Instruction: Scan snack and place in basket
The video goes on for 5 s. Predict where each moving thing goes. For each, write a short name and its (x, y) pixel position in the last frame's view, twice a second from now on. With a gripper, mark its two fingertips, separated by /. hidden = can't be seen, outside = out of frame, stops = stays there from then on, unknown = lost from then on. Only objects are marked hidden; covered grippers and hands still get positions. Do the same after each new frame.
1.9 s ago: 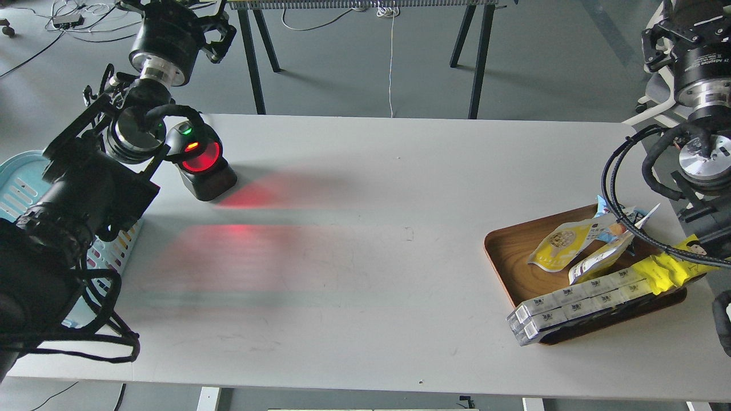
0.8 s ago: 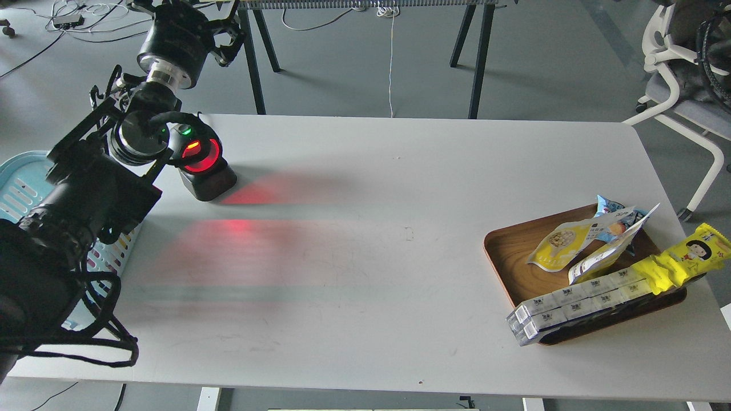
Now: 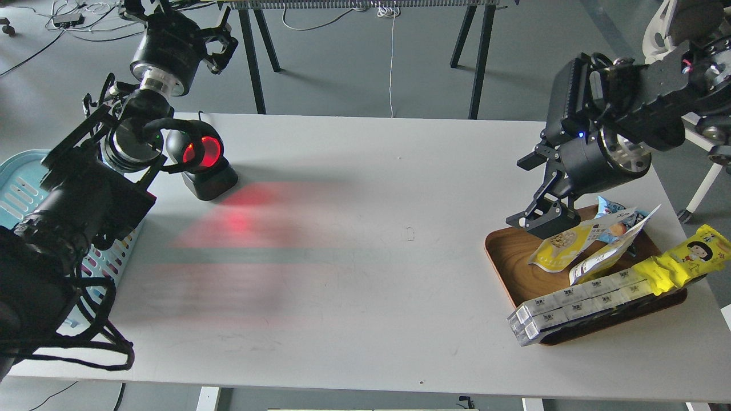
yellow and white snack pouch: (570, 242) (570, 242) (568, 242) (568, 243) (560, 237) (493, 197) (407, 211) (351, 228) (329, 240) (334, 240) (344, 246)
robot's left gripper: outside/(232, 26) outside/(231, 24) outside/(216, 23) outside/(216, 22) outside/(216, 21) outside/(209, 19) stops
robot's right gripper: (510, 227)/(522, 176) (576, 254)/(570, 200) (591, 243)/(589, 217) (582, 237)/(582, 224) (571, 225)/(571, 225) (512, 176)/(512, 176) (409, 204)/(409, 204) (356, 222)/(356, 222) (342, 227)/(342, 227) stops

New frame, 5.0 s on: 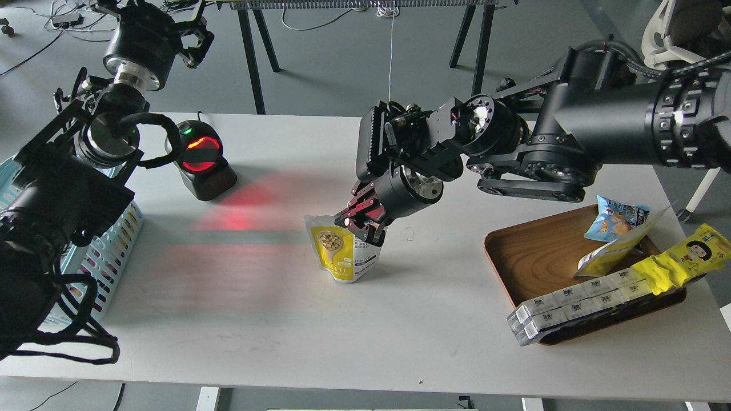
yellow and white snack pouch: (344, 247) (346, 250) (347, 253) (347, 253) (347, 253) (347, 253) (347, 253) (347, 253) (347, 253) (351, 251) (329, 192)
robot's left gripper: outside/(207, 20) outside/(206, 20) outside/(185, 10) outside outside (397, 18)/(364, 25) (407, 207)/(392, 154) (352, 272)/(346, 227) (343, 242)/(341, 227) (341, 229)/(341, 229) (315, 169)/(315, 169)
robot's right gripper: (346, 230)/(346, 225) (343, 237)/(347, 209) (350, 195)/(364, 162) (453, 56)/(485, 56) outside outside outside outside/(660, 15) outside/(656, 13) outside/(660, 10) outside/(660, 8)

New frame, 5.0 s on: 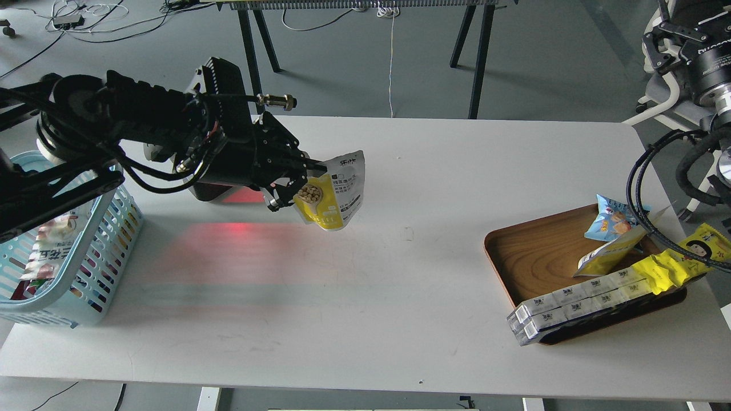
yellow and white snack pouch: (329, 191) (308, 157) (271, 147) (244, 153) (249, 159) (258, 169) (249, 163) (238, 153) (241, 151) (257, 168) (276, 161)
robot's left gripper: (315, 168)/(315, 168) (290, 130)/(290, 130) (254, 130)/(254, 130) (223, 131)/(223, 131) (234, 138)/(234, 138) (242, 146)/(242, 146) (232, 142)/(232, 142) (219, 131)/(219, 131) (221, 123)/(221, 123) (242, 147)/(242, 147) (259, 136)/(259, 136)
robot's right gripper: outside/(660, 8) outside outside outside outside outside outside outside outside stops

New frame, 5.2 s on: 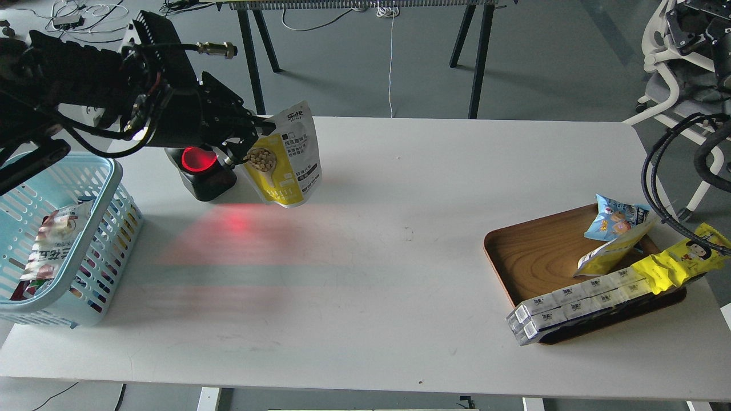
yellow and white snack pouch: (283, 155) (273, 129) (246, 134) (223, 137) (125, 127) (62, 163) (29, 242) (47, 256) (56, 251) stops
robot's left gripper: (263, 126)/(263, 126) (252, 100)/(252, 100) (228, 125)/(228, 125) (220, 123)/(220, 123) (29, 92)/(29, 92) outside outside outside outside outside outside/(198, 24)

